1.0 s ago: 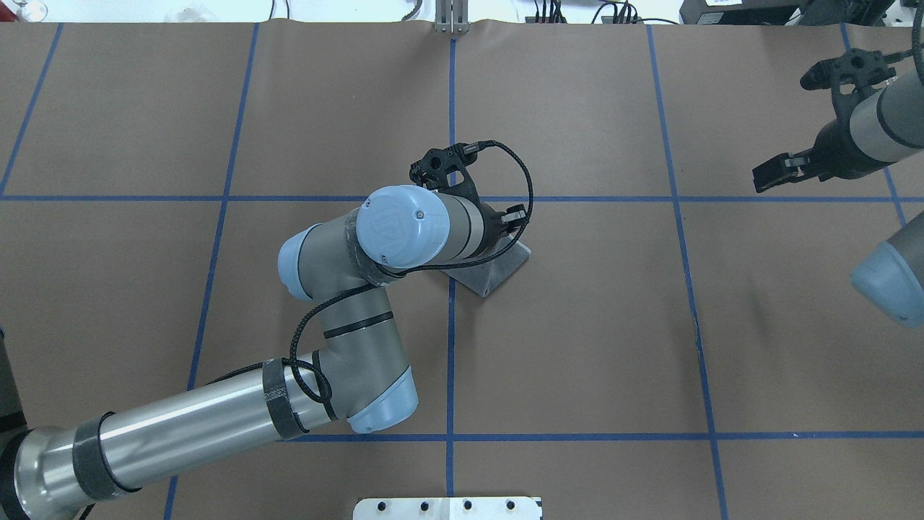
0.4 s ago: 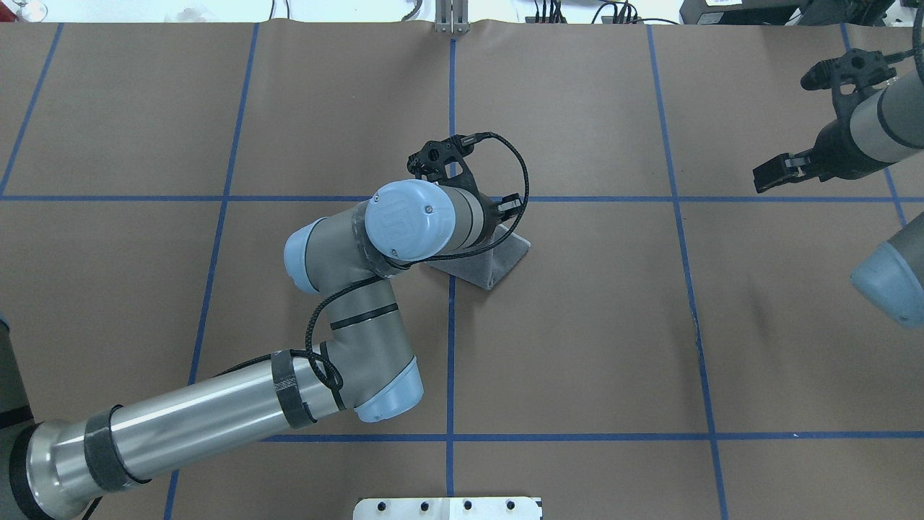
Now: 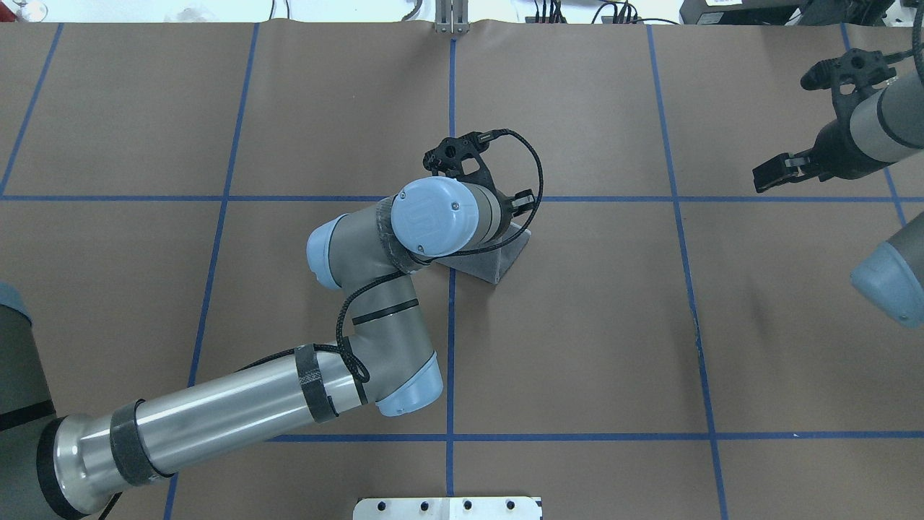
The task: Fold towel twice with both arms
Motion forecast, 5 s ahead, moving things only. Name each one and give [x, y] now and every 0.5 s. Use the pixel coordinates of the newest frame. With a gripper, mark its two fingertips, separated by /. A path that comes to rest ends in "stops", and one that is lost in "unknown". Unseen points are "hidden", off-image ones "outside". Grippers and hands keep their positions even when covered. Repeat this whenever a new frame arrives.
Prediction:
robot's left gripper: [512, 214]/[512, 213] [510, 223]/[527, 217] [482, 217]/[535, 204] [372, 199]/[431, 203] [185, 176]/[241, 196] outside/[44, 179] outside outside outside outside outside
robot's right gripper: [760, 187]/[820, 175] [760, 187]/[819, 175] [772, 179]/[832, 167] [875, 182]/outside outside outside outside outside outside outside outside

